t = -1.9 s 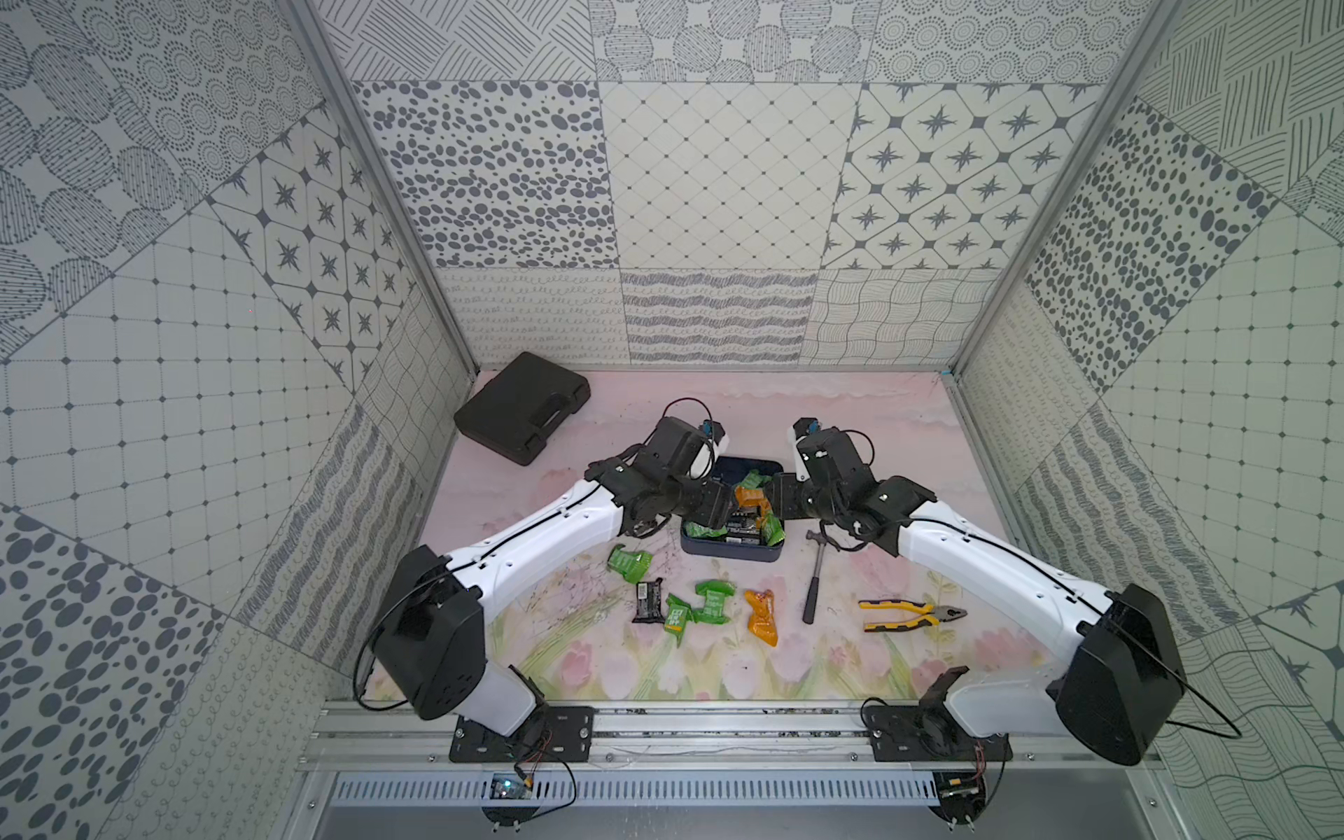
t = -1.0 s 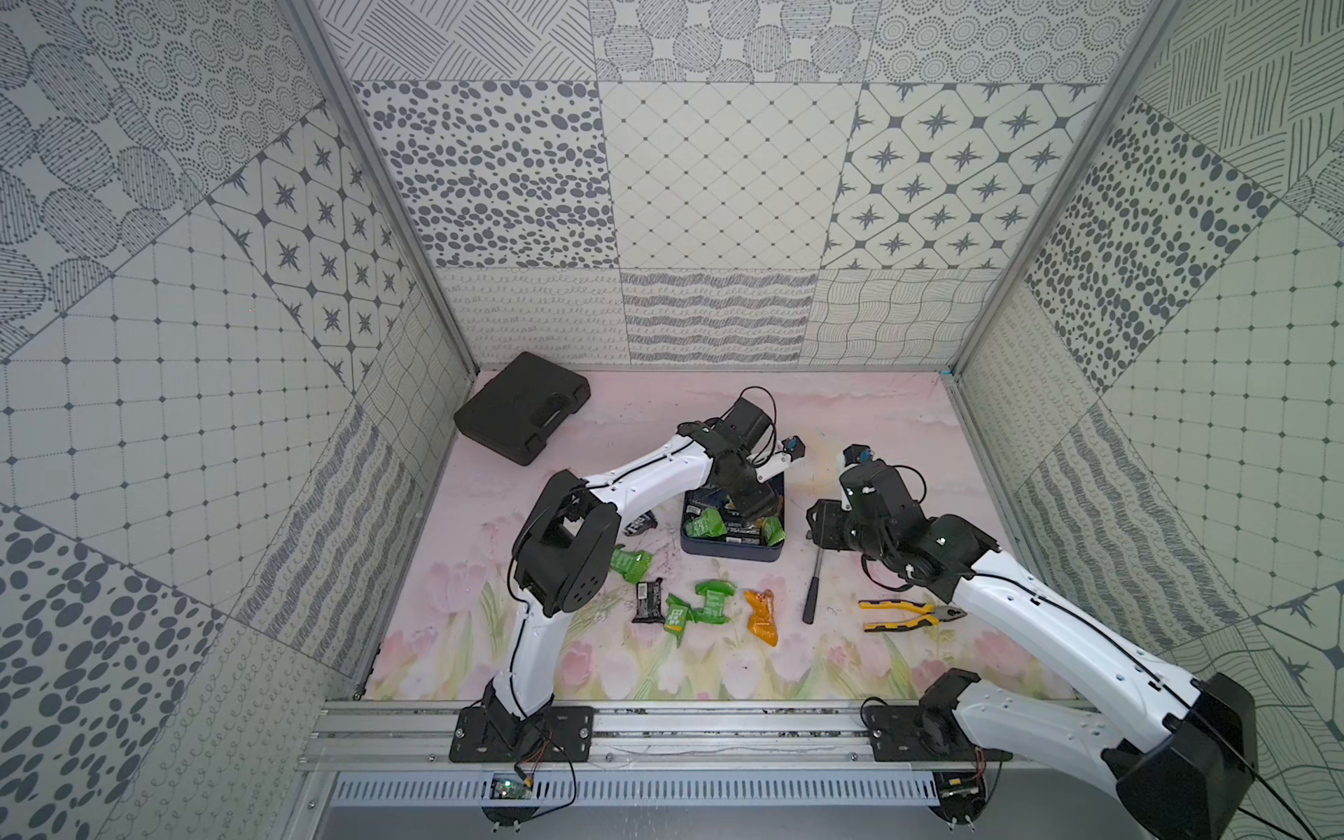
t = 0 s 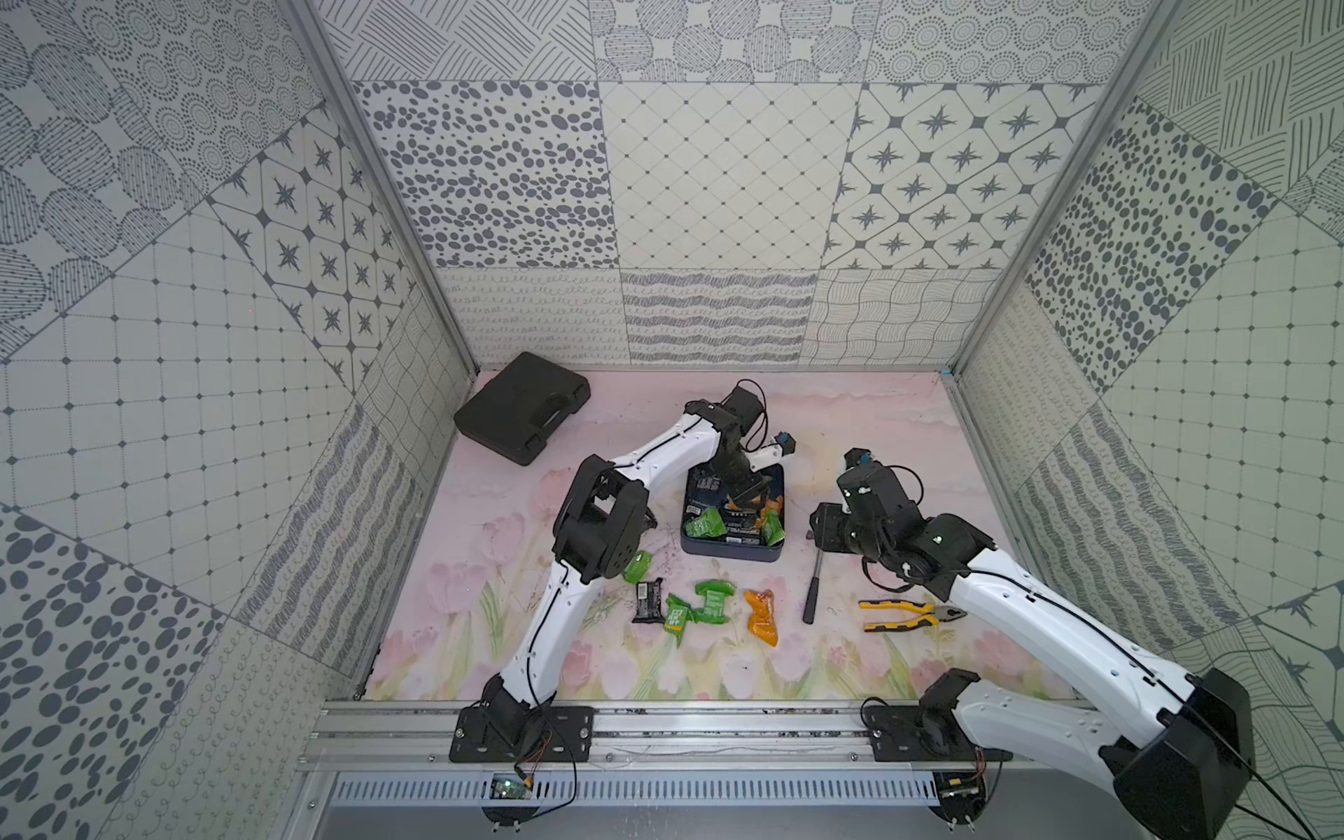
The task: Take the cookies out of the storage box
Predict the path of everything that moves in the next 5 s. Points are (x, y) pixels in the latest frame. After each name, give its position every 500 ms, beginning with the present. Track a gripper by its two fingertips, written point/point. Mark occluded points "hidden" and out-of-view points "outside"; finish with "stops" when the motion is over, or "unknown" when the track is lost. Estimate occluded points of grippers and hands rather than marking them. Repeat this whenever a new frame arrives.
orange cookie packet: (743, 500) (742, 500) (726, 496) (652, 517) (598, 537) stops
robot's left gripper: (754, 492)/(765, 509) (755, 496)/(762, 507) (741, 485)/(750, 497) (633, 513)/(649, 515) (588, 529)/(604, 528) (575, 530)/(603, 529) (556, 528)/(589, 518) (536, 550)/(567, 532) stops
robot's right gripper: (812, 518)/(836, 521) (811, 516)/(835, 519) (811, 516)/(835, 519) (793, 511)/(815, 513) (787, 513)/(809, 514) (763, 495)/(790, 493) (735, 476)/(765, 481) (735, 471)/(764, 482) (740, 474)/(765, 485) (743, 476)/(758, 482) (738, 457)/(753, 464)

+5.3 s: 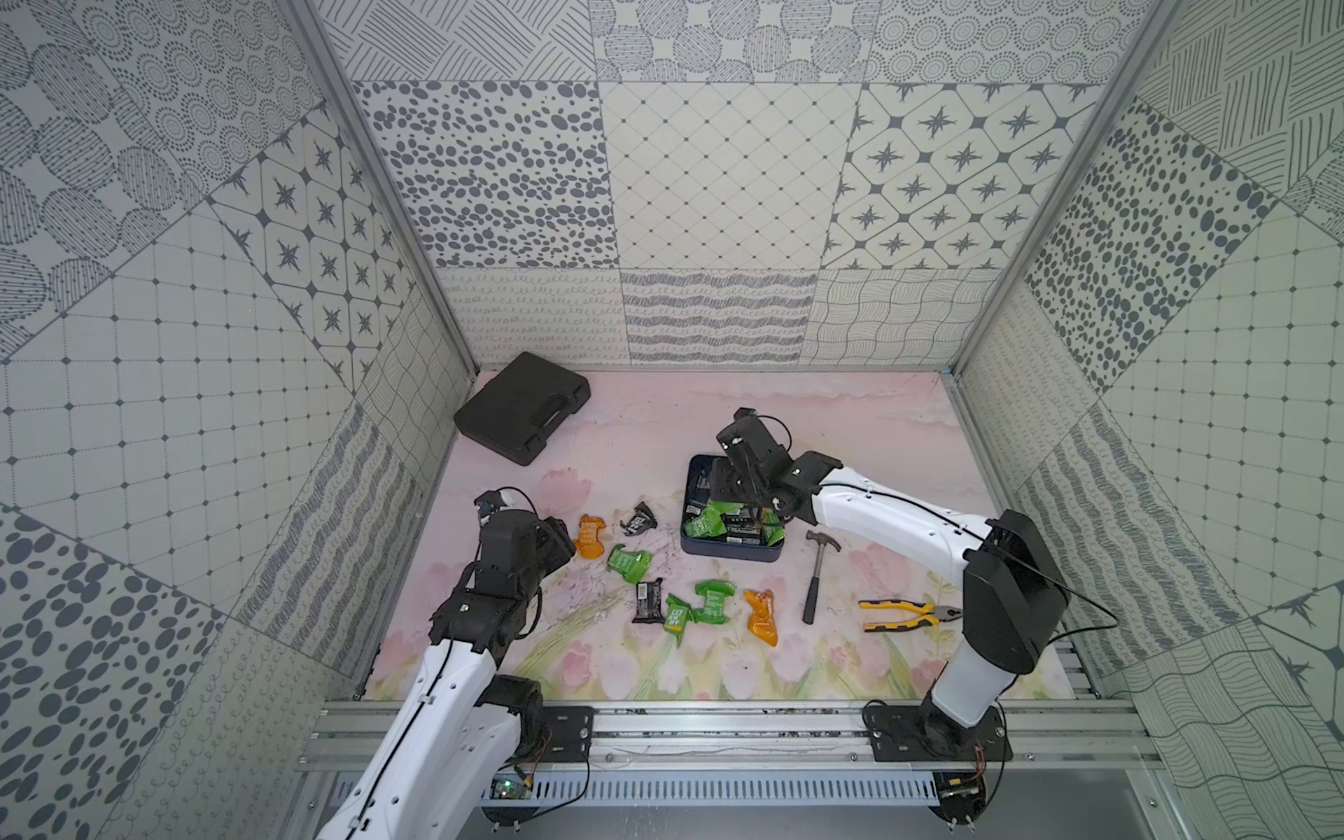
green cookie packet: (727, 506) hidden hidden hidden (609, 601) stops
robot's left gripper: (531, 544)/(561, 524) (510, 572)/(533, 545) (481, 607)/(500, 575) (481, 603)/(504, 569) (530, 540)/(560, 516) (649, 489)/(681, 493) (742, 488)/(763, 514) (754, 502)/(764, 533) (754, 499)/(761, 527) (750, 499)/(757, 523) (747, 503)/(752, 521)
robot's right gripper: (709, 480)/(726, 481) (622, 581)/(635, 566) (582, 608)/(593, 592) (581, 611)/(604, 577) (642, 539)/(672, 516) (740, 504)/(771, 499) (772, 510)/(804, 508) (786, 518)/(817, 517) stops

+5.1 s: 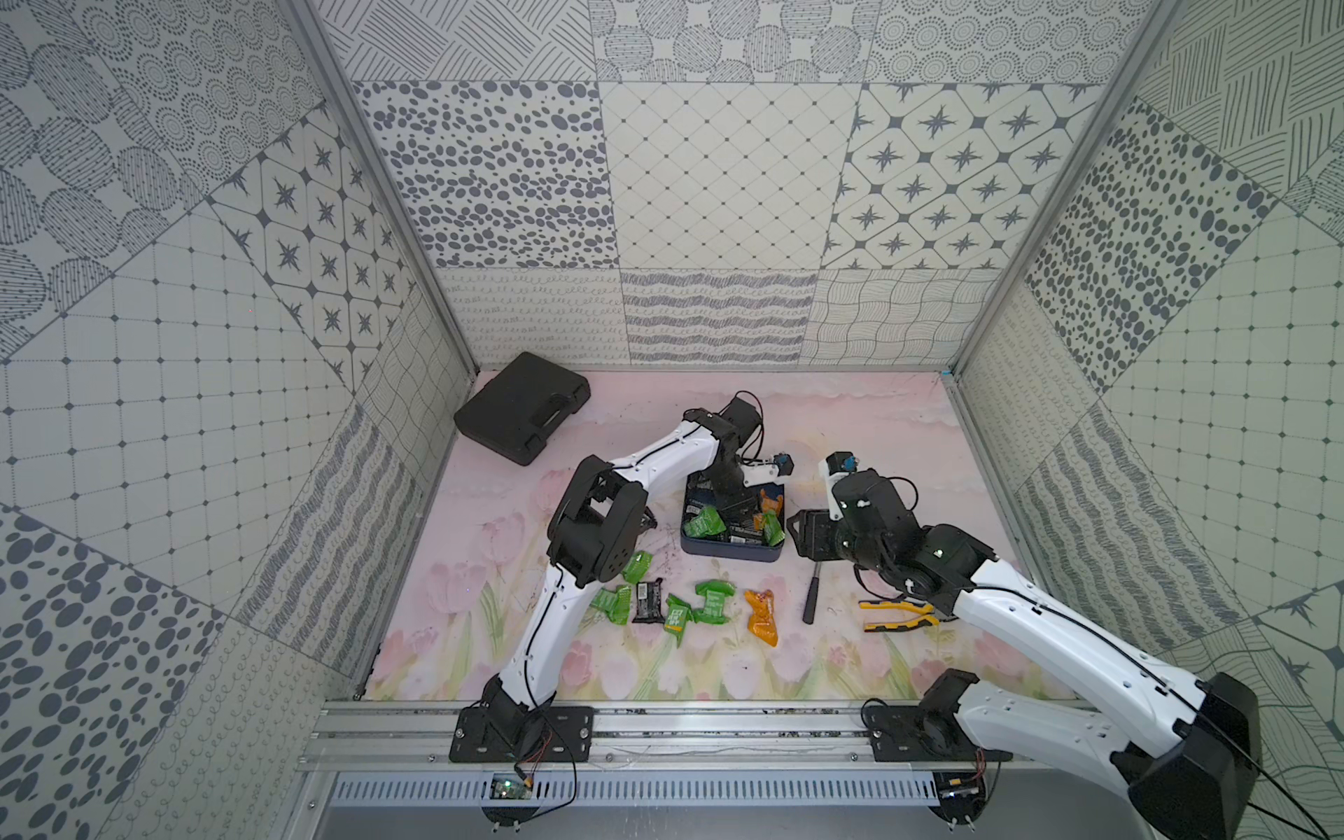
black cookie packet: (741, 517) (721, 508) (653, 493) (629, 499) (616, 501) stops
robot's left gripper: (746, 502)/(751, 519) (738, 488)/(744, 504) (658, 483)/(671, 495) (615, 496)/(631, 505) (607, 481)/(634, 493) (599, 479)/(632, 482) (576, 511)/(610, 505) (568, 513)/(603, 504) stops
robot's right gripper: (789, 522)/(821, 522) (790, 522)/(821, 521) (787, 523)/(818, 522) (784, 522)/(814, 521) (773, 516)/(803, 515) (745, 514)/(771, 498) (736, 531)/(752, 512) (732, 535)/(745, 517) (733, 513)/(752, 492) (726, 528)/(744, 507) (728, 529)/(743, 513)

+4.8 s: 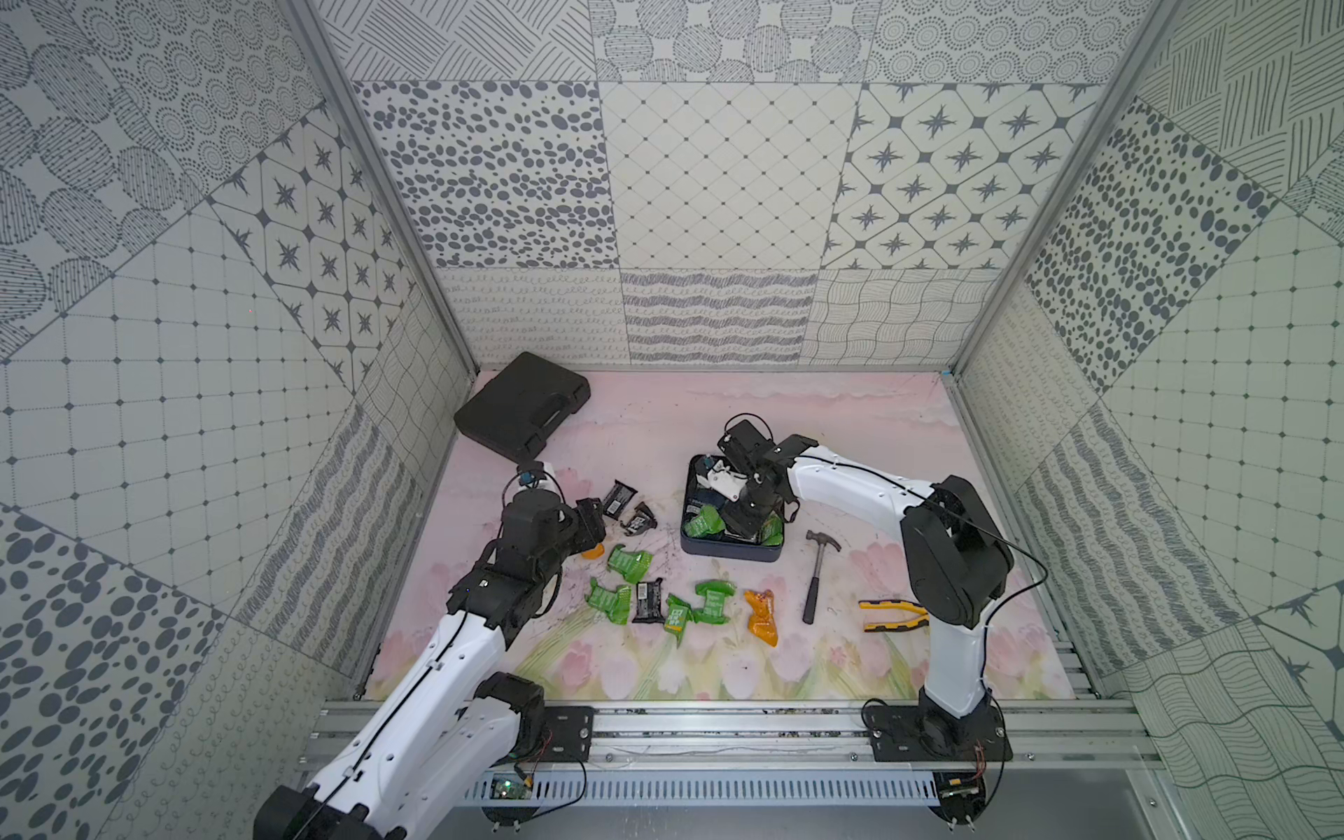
green cookie packet: (706, 523) (706, 523) (706, 523) (706, 523) (707, 524) (708, 525) (706, 523) (704, 520) (702, 514) (664, 514) (622, 538)
robot's left gripper: (564, 513)/(598, 502) (584, 515)/(616, 506) (646, 533)/(670, 531) (673, 545)/(695, 544) (676, 541)/(695, 539) (675, 539)/(693, 537) (678, 537)/(694, 534) (679, 534)/(695, 532) (672, 524)/(693, 521) (594, 508)/(610, 498) (525, 563)/(539, 544)
robot's right gripper: (730, 531)/(744, 513) (728, 531)/(743, 515) (730, 541)/(740, 530) (731, 543)/(738, 537) (710, 514)/(729, 508) (706, 521)/(727, 522) (701, 525)/(714, 526) (701, 522)/(705, 523) (704, 516)/(704, 516) (684, 504)/(685, 504) (573, 560)/(574, 560)

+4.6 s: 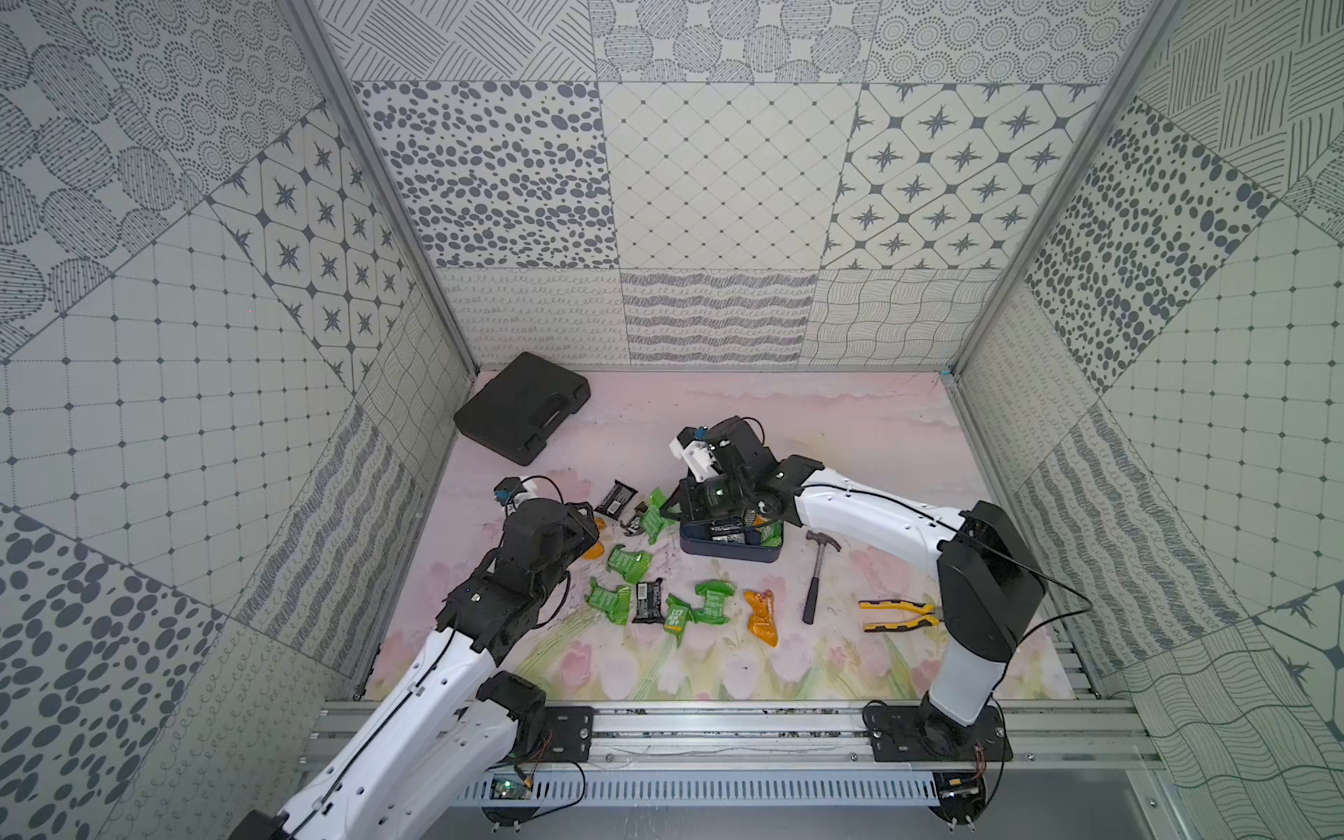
green cookie packet: (655, 514) (613, 544) (571, 573) (580, 572) (582, 571) (582, 571) (582, 571) (582, 571) hidden (582, 571) (582, 571)
black cookie packet: hidden hidden (708, 483) hidden (708, 483) (708, 483) (708, 483) (708, 483) (714, 478) (687, 506) (669, 557)
robot's left gripper: (573, 519)/(589, 506) (519, 571)/(533, 552) (520, 590)/(535, 569) (550, 565)/(568, 547) (620, 530)/(645, 520) (660, 529)/(682, 523) (671, 529)/(688, 524) (669, 525)/(689, 519) (649, 503)/(671, 493) (601, 521)/(621, 505) (576, 541)/(596, 522)
robot's right gripper: (659, 514)/(660, 514) (565, 566)/(566, 566) (564, 561)/(580, 556) (617, 504)/(636, 498) (713, 482)/(734, 485) (715, 480)/(730, 485) (716, 484)/(720, 486) (719, 483)/(719, 483) (729, 473)/(729, 473) (701, 505)/(702, 505) (671, 557)/(672, 558)

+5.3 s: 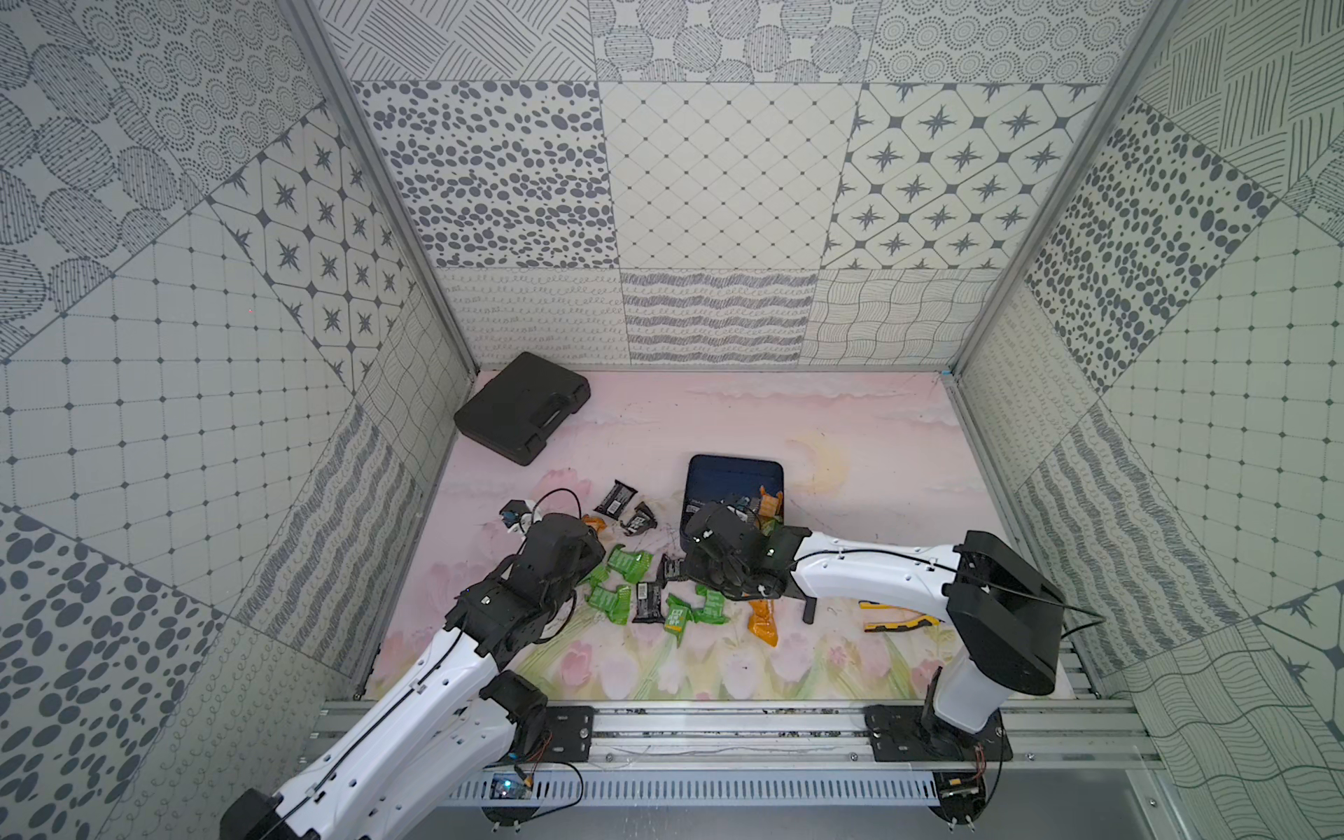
black cookie packet: hidden (731, 512) hidden (731, 512) (731, 512) (731, 512) (731, 512) (735, 506) (741, 509) (713, 625) (704, 653)
robot's left gripper: (572, 549)/(592, 530) (571, 549)/(592, 531) (587, 528)/(609, 512) (674, 491)/(705, 492) (678, 479)/(707, 477) (645, 516)/(670, 502) (631, 526)/(654, 508) (628, 521)/(649, 502) (618, 513)/(639, 494) (586, 524)/(606, 503) (574, 541)/(594, 519)
robot's right gripper: (689, 566)/(690, 567) (687, 563)/(697, 569) (702, 533)/(718, 540) (777, 494)/(797, 499) (750, 503)/(769, 488) (729, 515)/(740, 492) (727, 520)/(735, 498) (729, 515)/(734, 501) (726, 488)/(735, 473) (704, 641)/(705, 619) (709, 661)/(709, 636)

